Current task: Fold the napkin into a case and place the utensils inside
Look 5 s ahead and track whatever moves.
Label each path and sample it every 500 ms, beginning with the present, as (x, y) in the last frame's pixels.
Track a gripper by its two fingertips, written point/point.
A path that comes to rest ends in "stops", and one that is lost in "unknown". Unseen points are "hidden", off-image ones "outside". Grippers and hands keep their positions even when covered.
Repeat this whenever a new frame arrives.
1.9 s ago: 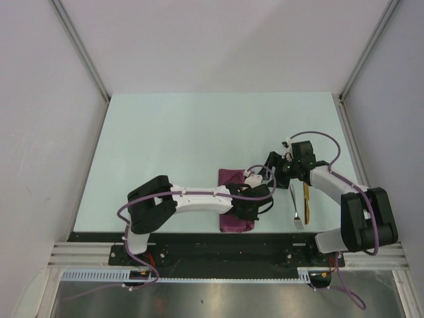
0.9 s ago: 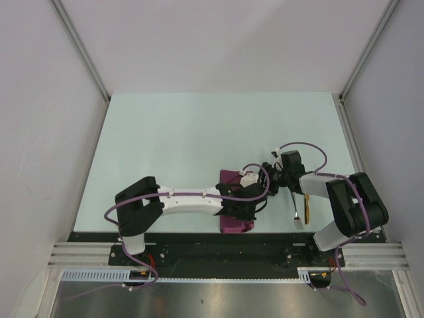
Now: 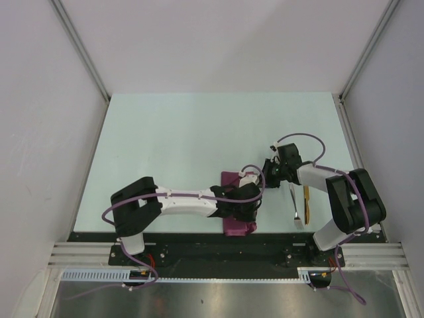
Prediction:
robot's left gripper: (254, 219)/(254, 219) (253, 219)/(253, 219) (250, 220)/(250, 220) (251, 221)/(251, 221) (254, 221)/(254, 221) (253, 223)/(253, 223) (254, 222)/(254, 222) (244, 213)/(256, 215) (222, 177)/(224, 177) (225, 181)/(227, 181) (228, 180)/(229, 180)
robot's right gripper: (254, 185)/(254, 185) (248, 183)/(248, 183) (242, 184)/(242, 184) (250, 184)/(253, 185) (246, 181)/(250, 183) (250, 183)/(252, 185) (251, 182)/(251, 182) (250, 177)/(250, 177) (246, 177)/(246, 177) (241, 178)/(241, 178) (237, 184)/(237, 184)

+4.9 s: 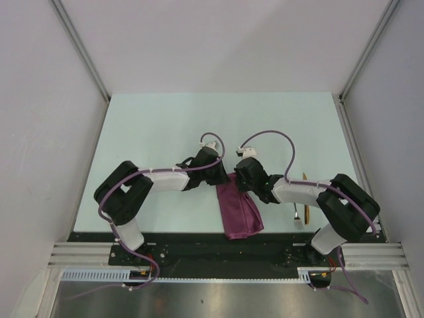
robot's left gripper: (227, 180)/(229, 179) (229, 180)/(230, 179) (220, 176)/(228, 175) (214, 189)/(224, 190) (217, 188)/(218, 188) (221, 187)/(221, 187) (223, 188)/(223, 188) (219, 188)/(224, 188) (222, 187)/(222, 187) (215, 186)/(222, 186) (222, 185)/(227, 187)
robot's right gripper: (237, 182)/(237, 182) (231, 186)/(231, 186) (231, 186)/(231, 186) (231, 187)/(231, 187) (230, 187)/(230, 187) (230, 188)/(230, 188) (225, 190)/(225, 190) (227, 192)/(227, 192) (227, 192)/(227, 192) (230, 192)/(230, 192) (236, 188)/(236, 188)

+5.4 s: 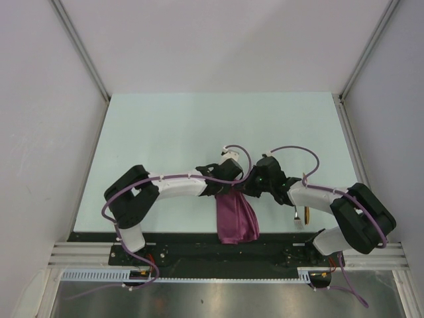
robot's right gripper: (235, 188)/(235, 188) (231, 193)/(231, 193) (225, 190)/(225, 190) (220, 191)/(221, 192) (221, 193)/(227, 195) (226, 192)/(232, 193) (220, 198)/(223, 199) (234, 182)/(238, 183) (229, 192)/(233, 192) (219, 195)/(226, 191) (220, 195)/(227, 190)

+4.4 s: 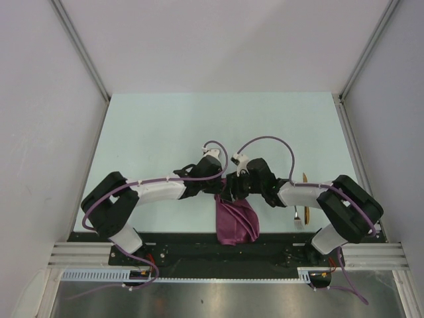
magenta napkin: (236, 213) (236, 213) (236, 213) (235, 214) (235, 214) (231, 212) (228, 208) (227, 207) (228, 206) (225, 204) (224, 203)
robot's left gripper: (222, 187)/(222, 187) (222, 188)/(222, 188) (223, 187)/(223, 187) (223, 188)/(223, 188) (223, 187)/(223, 187) (224, 187)/(224, 187) (224, 186)/(224, 186) (220, 187)/(225, 188) (210, 179)/(222, 180) (208, 185)/(215, 186) (208, 182)/(214, 183)
robot's right gripper: (220, 196)/(227, 192) (219, 196)/(227, 190) (222, 193)/(222, 193) (227, 193)/(227, 193) (222, 193)/(222, 193) (221, 187)/(221, 187) (221, 183)/(221, 183) (221, 182)/(221, 182) (221, 182)/(221, 182) (216, 179)/(217, 179) (217, 179)/(217, 179)

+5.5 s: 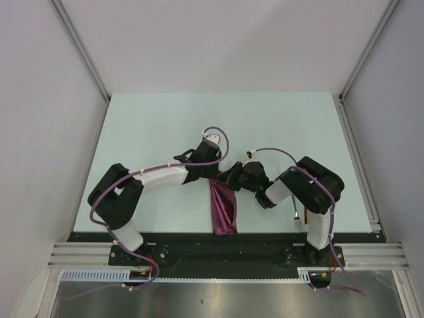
robot's left gripper: (214, 172)/(217, 173) (214, 174)/(216, 174) (216, 173)/(216, 173) (218, 175)/(218, 175) (214, 170)/(216, 171) (201, 174)/(207, 174) (209, 173)/(214, 174) (211, 174)/(211, 174) (210, 174)/(212, 174) (212, 174)/(212, 174) (214, 178)/(214, 178)

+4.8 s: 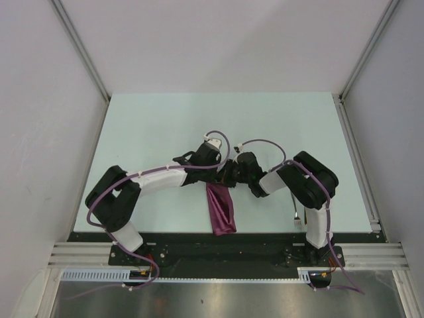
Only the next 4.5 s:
robot's left gripper: (214, 177)/(214, 177) (214, 176)/(214, 176) (211, 172)/(216, 173) (207, 175)/(213, 177) (206, 179)/(207, 179) (204, 178)/(208, 179) (209, 174)/(209, 174) (209, 175)/(209, 175) (207, 170)/(213, 170) (211, 178)/(213, 178)
robot's right gripper: (210, 180)/(210, 180) (211, 174)/(211, 174) (212, 175)/(212, 175) (213, 177)/(213, 177) (216, 175)/(216, 175) (212, 180)/(212, 180) (211, 179)/(211, 179) (206, 175)/(206, 175) (211, 172)/(211, 172) (230, 182)/(230, 182)

